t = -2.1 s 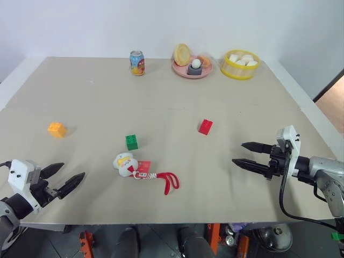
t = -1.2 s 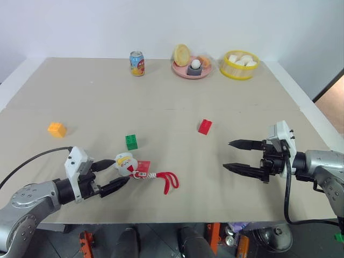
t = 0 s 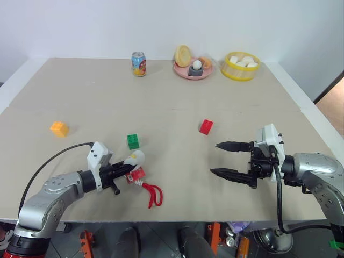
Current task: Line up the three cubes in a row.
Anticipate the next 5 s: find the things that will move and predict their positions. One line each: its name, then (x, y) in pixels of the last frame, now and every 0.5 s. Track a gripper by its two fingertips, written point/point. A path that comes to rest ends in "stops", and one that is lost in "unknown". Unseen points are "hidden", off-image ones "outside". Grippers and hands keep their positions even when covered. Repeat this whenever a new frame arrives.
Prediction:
white plush toy with red cord: (141, 173) (120, 177) (76, 171) (41, 168) (13, 166) (15, 164) (13, 165) (13, 165) (12, 165) (10, 167) (10, 167)
left gripper: (132, 161)/(137, 166) (109, 163)/(114, 168) outside outside outside (6, 115)/(30, 103) (117, 123)/(134, 134) (150, 139)/(160, 158) (148, 145)/(157, 164) (146, 147)/(155, 167) (139, 148)/(150, 167)
right gripper: (216, 145)/(210, 170) (216, 145)/(211, 170) (204, 142)/(200, 168) (194, 139)/(190, 165) (186, 137)/(183, 163) (188, 138)/(186, 164) (219, 126)/(208, 145) (219, 131)/(205, 145) (215, 128)/(201, 141) (208, 122)/(196, 133) (203, 125)/(194, 133)

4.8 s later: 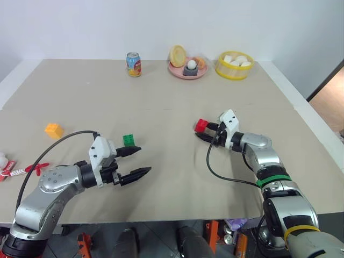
white plush toy with red cord: (10, 167) (10, 167) (7, 169) (7, 169) (7, 169) (7, 169) (7, 169) (8, 168) (11, 166) (14, 163) (16, 162)
red cube: (201, 126) (199, 127) (189, 166) (191, 162) (189, 161) (188, 160) (187, 159) (188, 159) (190, 160) (192, 160) (194, 160)
yellow-orange cube: (54, 131) (54, 131) (52, 132) (52, 132) (52, 132) (52, 132) (52, 132) (53, 132) (57, 130) (60, 128) (62, 128)
left gripper: (141, 148)/(152, 168) (137, 148)/(147, 167) (129, 163)/(136, 186) (132, 165)/(139, 188) (130, 163)/(138, 185) (125, 157)/(134, 176) (119, 151)/(130, 167) (113, 145)/(125, 159) (118, 141)/(129, 154) (124, 136)/(133, 149) (129, 136)/(136, 148)
right gripper: (205, 124)/(195, 133) (202, 126)/(194, 133) (191, 160)/(187, 173) (193, 156)/(189, 169) (194, 150)/(191, 163) (201, 134)/(197, 150) (208, 118)/(203, 137) (204, 103)/(201, 126) (199, 111)/(195, 135) (194, 119)/(190, 144) (193, 119)/(189, 144)

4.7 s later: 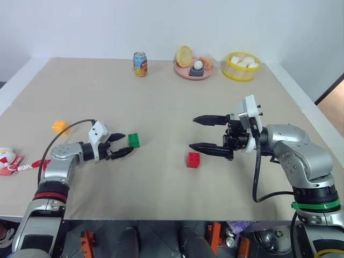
green cube: (133, 141) (136, 141) (139, 142) (152, 152) (165, 165) (160, 158) stops
left gripper: (126, 135)/(134, 148) (131, 137)/(138, 148) (136, 139)/(141, 149) (151, 150)/(154, 159) (164, 161)/(165, 173) (159, 155)/(161, 165) (159, 154)/(161, 167) (155, 150)/(156, 172) (119, 131)/(130, 145) (70, 125)/(93, 131) (31, 132)/(60, 133)
right gripper: (192, 120)/(189, 145) (193, 118)/(189, 144) (193, 117)/(189, 142) (198, 123)/(194, 149) (210, 142)/(208, 170) (208, 139)/(205, 167) (208, 136)/(204, 164) (209, 132)/(205, 159) (204, 126)/(200, 153) (196, 124)/(192, 150) (189, 124)/(187, 151)

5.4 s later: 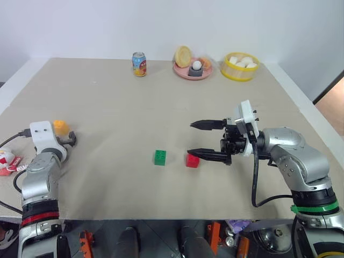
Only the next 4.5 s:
yellow-orange cube: (61, 127) (62, 127) (83, 121) (114, 122) (126, 143) (133, 155) (133, 156) (133, 157) (132, 159) (131, 159)
left gripper: (45, 131)/(72, 132) (52, 126)/(78, 127) (78, 122)/(91, 124) (110, 123)/(120, 127) (124, 140)/(131, 149) (133, 151)/(137, 163) (132, 152)/(137, 164) (133, 153)/(137, 165) (135, 150)/(136, 169) (130, 152)/(131, 175)
right gripper: (190, 125)/(187, 151) (191, 124)/(188, 149) (197, 123)/(193, 149) (201, 126)/(197, 152) (203, 126)/(199, 153) (203, 127)/(199, 155) (204, 126)/(200, 153) (204, 124)/(200, 151) (203, 124)/(199, 150) (204, 121)/(200, 147)

